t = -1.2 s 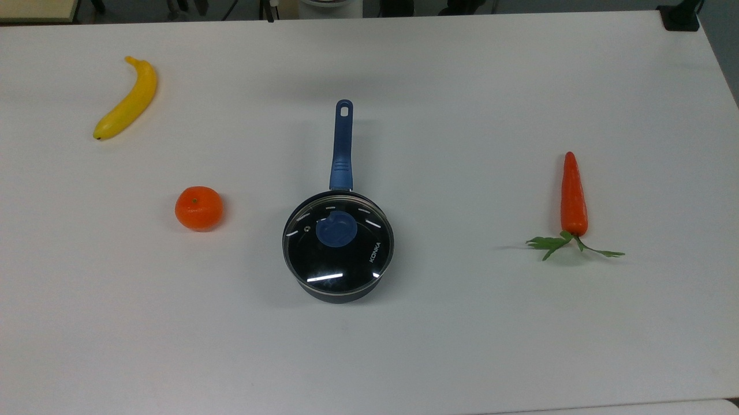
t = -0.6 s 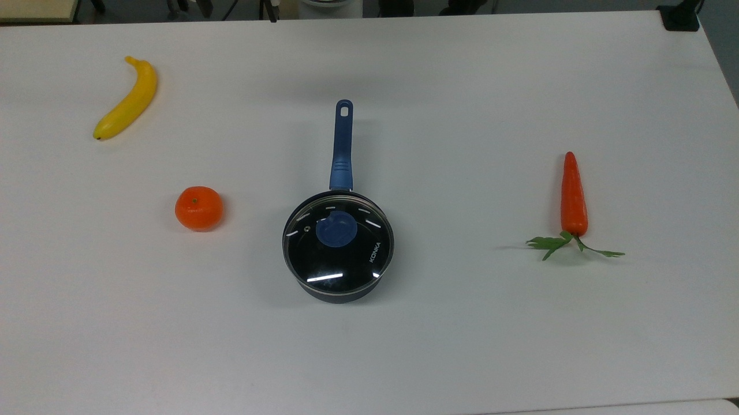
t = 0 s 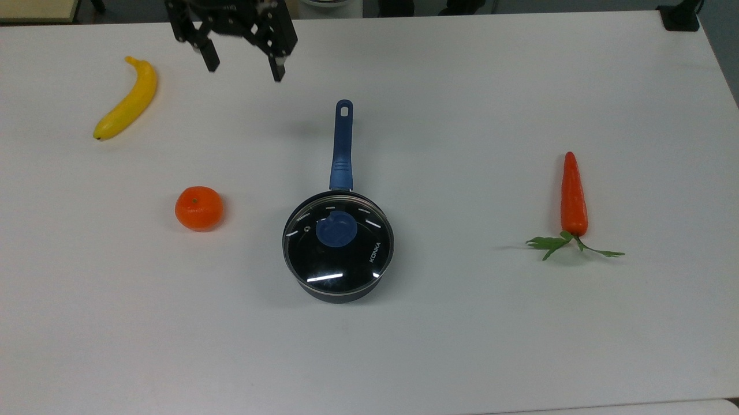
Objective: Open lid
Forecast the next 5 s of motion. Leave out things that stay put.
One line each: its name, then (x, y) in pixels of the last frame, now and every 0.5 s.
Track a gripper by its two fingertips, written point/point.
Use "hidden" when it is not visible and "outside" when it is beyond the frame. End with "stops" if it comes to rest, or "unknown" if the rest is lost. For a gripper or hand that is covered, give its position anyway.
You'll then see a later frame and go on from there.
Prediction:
glass lid with blue knob: (338, 242) (338, 242) (338, 242) (338, 242) (338, 242) (338, 242) (338, 240) (333, 228) (302, 191) (240, 140) (228, 118)
gripper: (219, 74)/(278, 82) (249, 126)/(290, 153) (310, 180)/(345, 212) (315, 205)/(348, 236) (316, 210)/(348, 242) (326, 216)/(356, 244) (329, 220)/(352, 241) (328, 210)/(351, 232) (295, 165)/(321, 186) (225, 124)/(253, 139) (209, 101)/(237, 111)

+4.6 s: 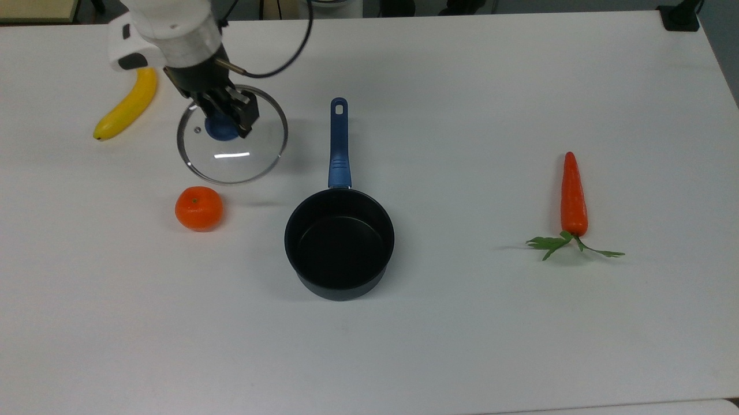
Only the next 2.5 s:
glass lid with blue knob: (232, 134) (228, 116) (219, 134) (214, 148) stops
gripper: (217, 117)/(245, 132) (210, 103)/(238, 113) (199, 118)/(227, 127) (199, 132)/(226, 140) (198, 132)/(228, 142) (179, 117)/(224, 131)

